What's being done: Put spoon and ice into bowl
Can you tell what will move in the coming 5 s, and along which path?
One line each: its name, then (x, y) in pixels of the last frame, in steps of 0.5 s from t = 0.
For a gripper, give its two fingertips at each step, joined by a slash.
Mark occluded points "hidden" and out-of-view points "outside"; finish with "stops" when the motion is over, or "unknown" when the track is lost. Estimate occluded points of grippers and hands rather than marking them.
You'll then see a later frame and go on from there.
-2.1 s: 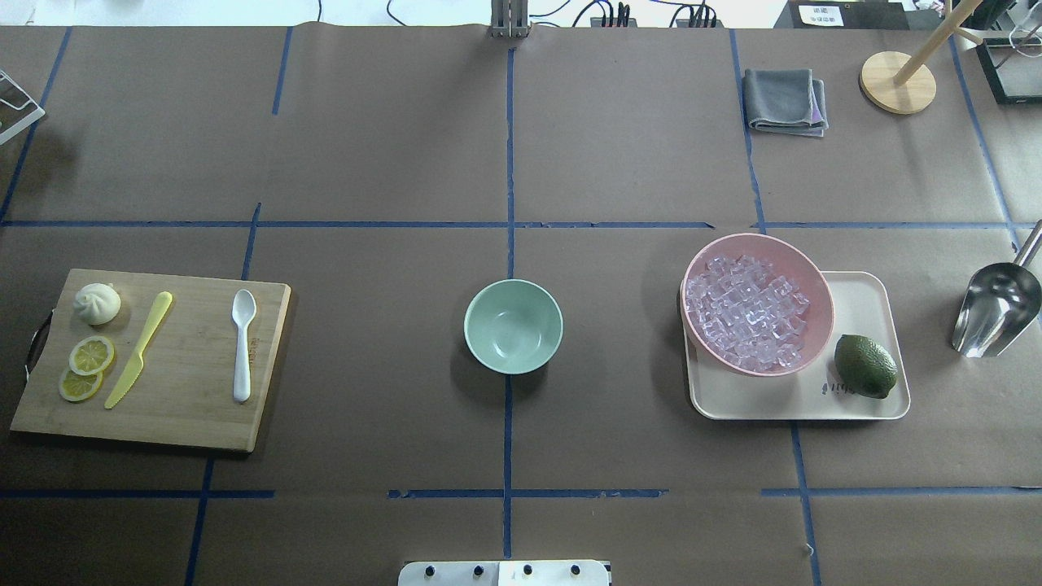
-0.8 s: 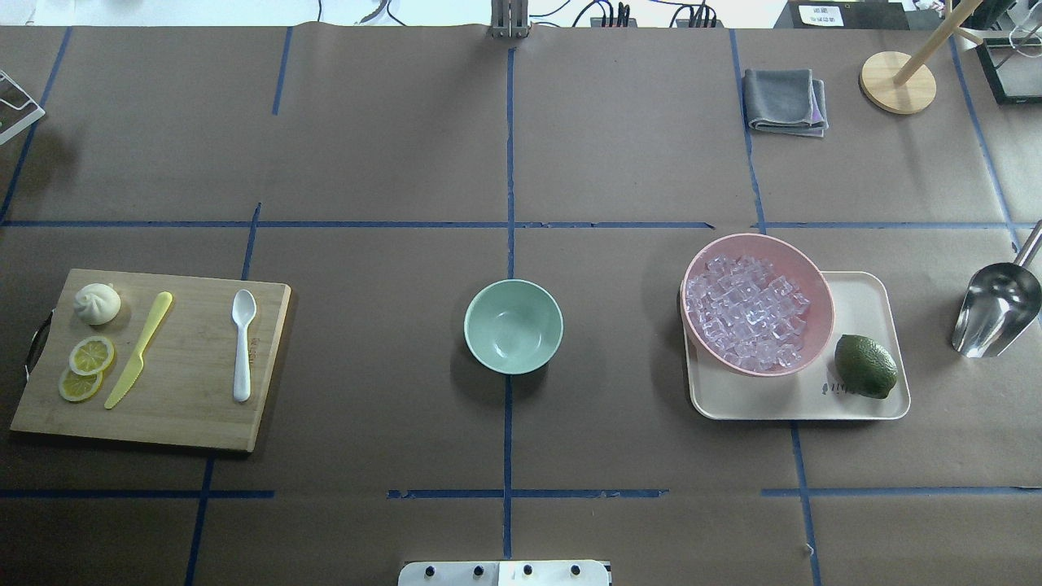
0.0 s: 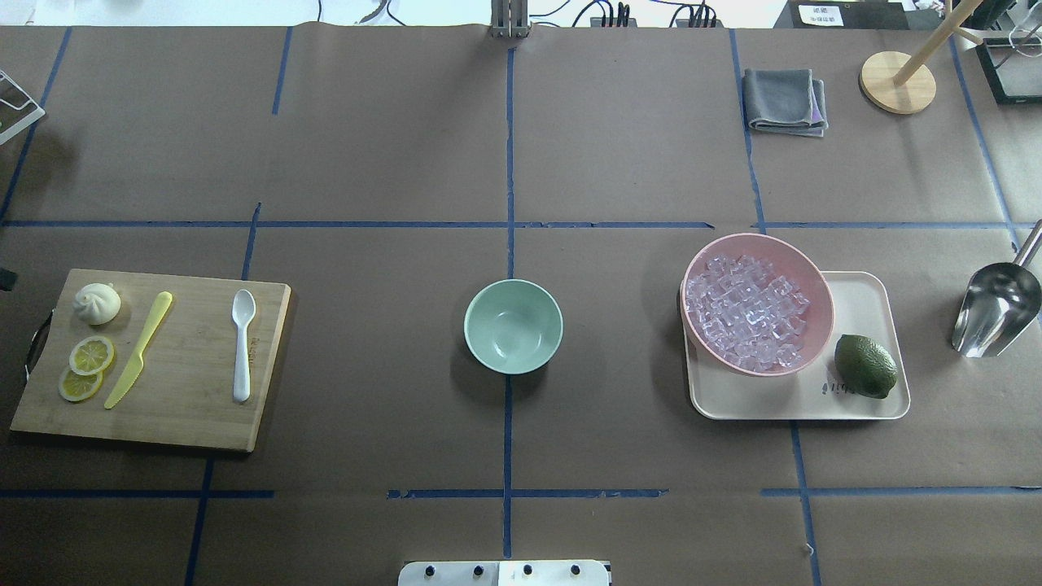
white plastic spoon: (243, 343) (243, 343) (243, 343) (243, 343) (243, 343) (243, 343) (247, 343) (280, 337) (363, 334) (464, 332) (501, 344)
robot's left gripper: (15, 285)/(72, 283) (161, 327)/(222, 318) (197, 345)/(258, 339) (208, 351)/(266, 348) (212, 352)/(265, 349) (220, 351)/(268, 348) (238, 351)/(254, 350) (261, 351)/(273, 350) (377, 330)/(390, 329) (473, 334)/(485, 335) (495, 346)/(509, 347)

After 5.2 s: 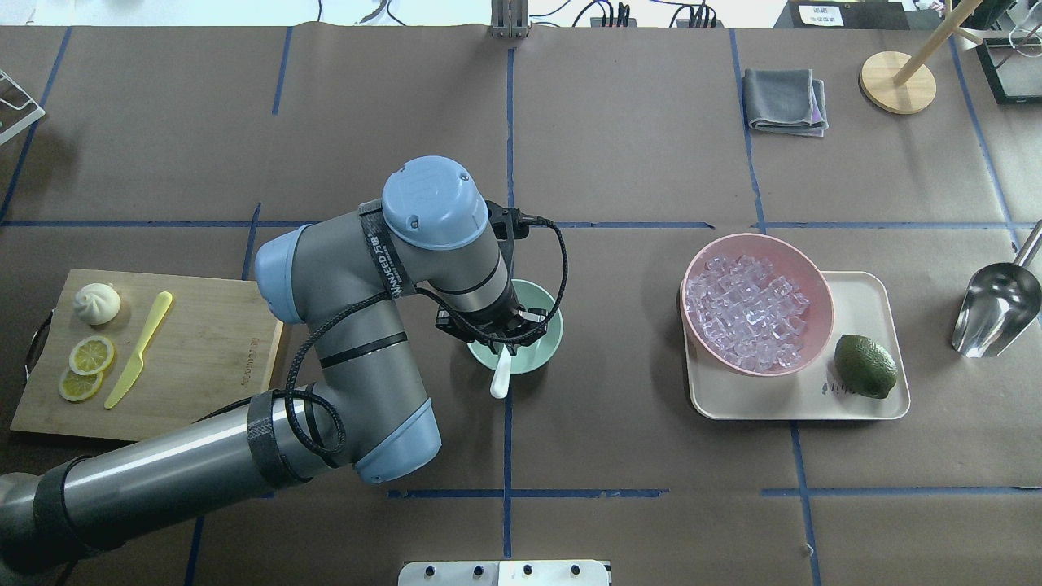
clear ice cube: (738, 313) (738, 313) (738, 313) (738, 313) (738, 313) (738, 313) (738, 313) (738, 313) (740, 310) (725, 299) (616, 298)
robot's left gripper: (496, 346)/(517, 347) (467, 314)/(515, 315) (378, 295)/(426, 293) (329, 296)/(379, 292) (326, 296)/(377, 293) (326, 297)/(378, 293) (327, 297)/(378, 293) (326, 297)/(378, 293) (326, 295)/(378, 292) (324, 292)/(377, 288) (291, 270)/(348, 264)
robot's right gripper: outside (1038, 271)/outside (856, 257)/(917, 265) (748, 289)/(811, 296) (730, 309)/(792, 312) (726, 317)/(785, 319) (728, 318)/(778, 319) (732, 317)/(773, 318) (741, 315)/(761, 315) (726, 304)/(745, 305) (599, 304)/(618, 307)

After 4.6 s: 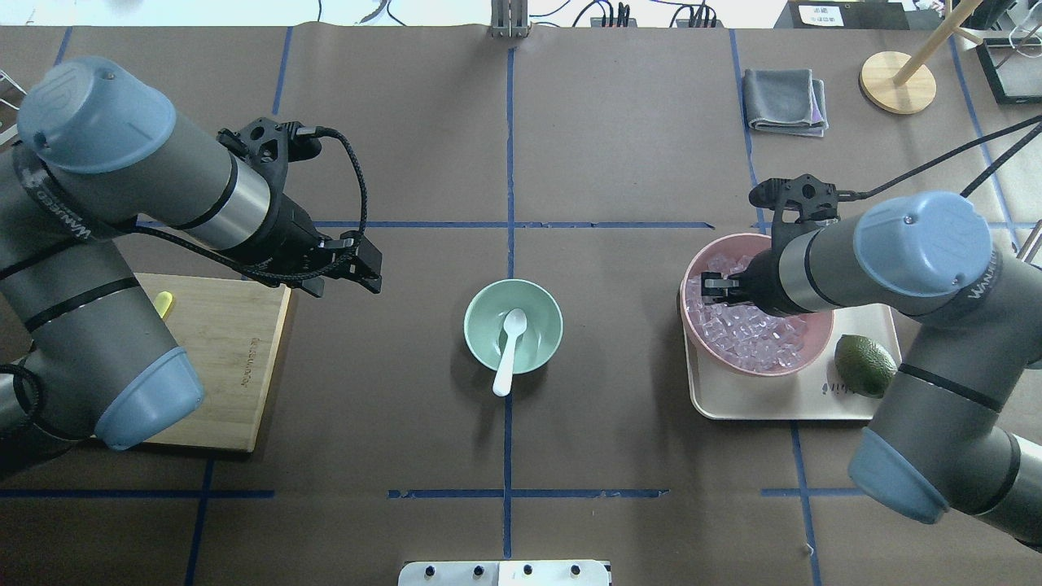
clear ice cube: (715, 295) (590, 299) hidden hidden hidden (523, 317) stops
robot's left gripper: (323, 290)/(375, 285) (283, 263)/(340, 255) (264, 249)/(321, 239) (262, 249)/(320, 239) (259, 248)/(321, 238) (189, 236)/(256, 227) outside/(45, 204) outside outside outside outside
robot's right gripper: (710, 299)/(728, 300) (569, 309)/(588, 313) (509, 309)/(527, 314) (512, 316)/(530, 321) (501, 315)/(543, 326) (568, 261)/(633, 283) (776, 210)/(841, 226) (958, 227)/(1023, 224) outside outside outside

